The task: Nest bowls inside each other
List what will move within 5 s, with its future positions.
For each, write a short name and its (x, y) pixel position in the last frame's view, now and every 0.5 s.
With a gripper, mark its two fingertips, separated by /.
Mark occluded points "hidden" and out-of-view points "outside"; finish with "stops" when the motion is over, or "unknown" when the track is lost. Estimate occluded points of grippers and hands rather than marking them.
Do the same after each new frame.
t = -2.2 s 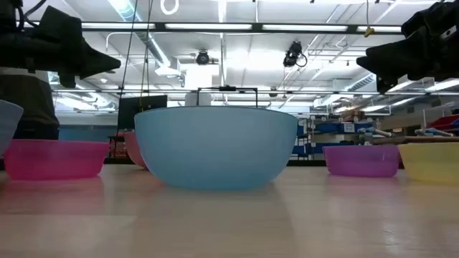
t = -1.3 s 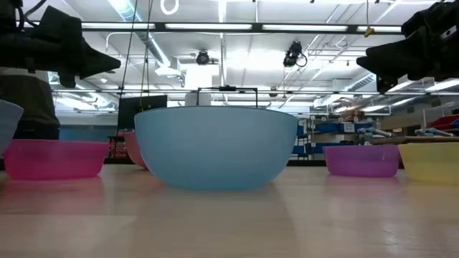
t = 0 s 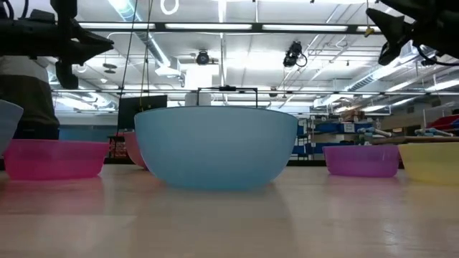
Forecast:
robot's left gripper: (112, 46)/(112, 42) (121, 21)/(122, 19) (141, 39)/(141, 37) (125, 81)/(126, 80) (122, 84)/(123, 83) (123, 83)/(123, 83) (123, 83)/(123, 83) (123, 83)/(124, 82) (124, 83)/(124, 82) (135, 71)/(136, 70) (142, 62)/(143, 61)
robot's right gripper: outside/(368, 10) (332, 12)/(330, 21) (248, 54)/(253, 58) (218, 85)/(224, 89) (209, 122)/(219, 125) (209, 121)/(220, 125) (215, 140)/(227, 142) (221, 151)/(227, 151) (227, 135)/(227, 135) (224, 24)/(224, 24) (223, 24)/(223, 25)

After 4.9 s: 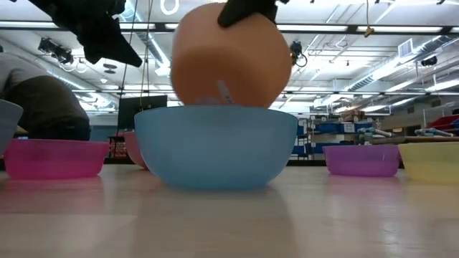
large light blue bowl: (216, 147) (220, 147) (224, 148) stops
large orange bowl: (231, 60) (227, 102) (224, 136) stops
grey-blue bowl: (7, 128) (7, 128) (7, 128) (7, 128) (7, 127) (5, 123) (4, 120) (2, 116) (83, 82) (176, 43) (194, 76)
robot's left gripper: (141, 64)/(141, 62) (143, 61)/(144, 59) (121, 63)/(120, 60) outside outside outside outside outside (22, 56)/(21, 55) (184, 68)/(184, 68) (204, 79)/(205, 71)
robot's right gripper: (223, 24)/(223, 24) (222, 17)/(222, 32) (252, 50)/(253, 56) (305, 43)/(307, 44) (318, 50)/(320, 51) (327, 72)/(330, 72) (325, 72)/(327, 72) stops

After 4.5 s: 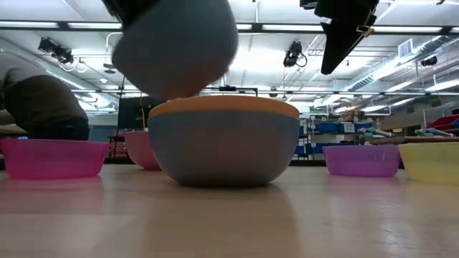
grey-blue bowl: (176, 43) (194, 76) (212, 110) (222, 130) stops
dusty pink bowl: (161, 150) (161, 150) (161, 150) (161, 150) (169, 137) (189, 104) (209, 71) (219, 73) (222, 86) stops
robot's left gripper: (184, 68)/(184, 68) (204, 79)/(205, 71) outside outside outside outside (118, 29)/(117, 27) (113, 74)/(111, 74) (112, 75)/(111, 74) (116, 74)/(115, 73) (117, 73)/(116, 73)
robot's right gripper: (324, 74)/(326, 73) (324, 73)/(326, 72) (209, 46)/(213, 50) (159, 96)/(163, 98) (155, 134)/(159, 133) (174, 140)/(174, 140) (214, 65)/(214, 65) (222, 31)/(220, 40) (240, 36)/(237, 51) (201, 9)/(202, 23) outside/(204, 7)

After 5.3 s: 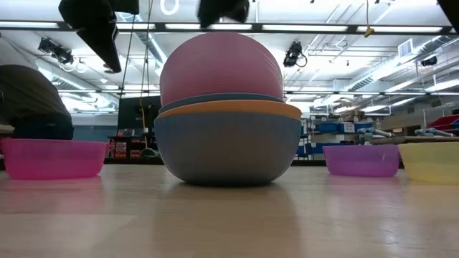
grey-blue bowl: (222, 130) (223, 129) (223, 129) (226, 132) (231, 136) stops
dusty pink bowl: (222, 86) (223, 89) (223, 89) (226, 104) (231, 126) stops
translucent hot pink bowl: (54, 159) (54, 159) (54, 159) (54, 159) (54, 159) (54, 159) (55, 159) (57, 159) (135, 90) (204, 64) hidden
robot's left gripper: (120, 72)/(120, 72) (121, 72)/(120, 72) (125, 70)/(125, 70) (133, 67)/(134, 66) (83, 75)/(77, 70) (41, 94)/(26, 88) (28, 136)/(7, 136) (17, 158)/outside (119, 77)/(118, 77) (202, 65)/(200, 64) (210, 56)/(206, 51)
robot's right gripper: (203, 18)/(204, 25) (210, 36)/(210, 36) (208, 20)/(208, 20) (207, 53)/(207, 53) (205, 25)/(205, 26) (282, 10)/(283, 10) (286, 2)/(293, 8) (287, 1)/(294, 7) outside/(282, 1) outside outside

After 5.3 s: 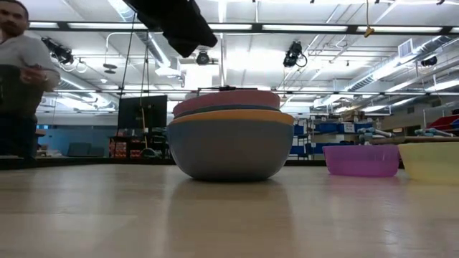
translucent yellow bowl: (439, 163) (439, 163) (439, 163) (442, 163) (435, 133) (325, 75) (253, 59) hidden hidden hidden hidden
robot's left gripper: (214, 41)/(210, 34) outside outside outside (178, 2)/outside (173, 23)/(172, 21) (170, 29)/(171, 26) (169, 30)/(170, 28) (163, 36)/(164, 33) (159, 48)/(160, 46) (160, 47)/(161, 45)
robot's right gripper: outside (412, 79)/(418, 78) (447, 123)/(454, 122) (439, 155)/(451, 152) (450, 182)/(453, 181) (279, 40)/(279, 40) (226, 47)/(226, 47) (230, 60)/(234, 66) (308, 82)/(311, 83) (341, 116)/(344, 115) (344, 158)/(348, 156)

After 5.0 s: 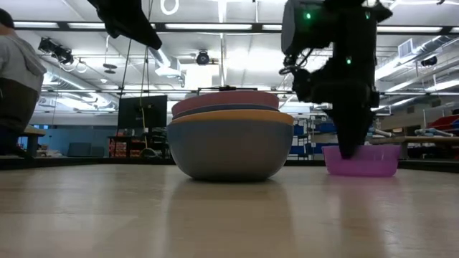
translucent purple bowl: (361, 161) (347, 130) (259, 58) hidden hidden hidden hidden hidden hidden hidden hidden
robot's left gripper: (160, 47)/(161, 45) (162, 45)/(163, 43) (164, 43)/(166, 40) (166, 41)/(167, 39) (166, 40)/(168, 38) outside outside (131, 25)/(132, 21) (127, 72)/(129, 70) (126, 79)/(129, 77) (135, 44)/(137, 41)
robot's right gripper: (344, 158)/(348, 156) (338, 136)/(338, 136) (235, 26)/(235, 26) (223, 54)/(224, 57) (226, 42)/(229, 57) outside outside outside (353, 50)/(343, 57) (337, 64)/(333, 68) (339, 33)/(333, 41)

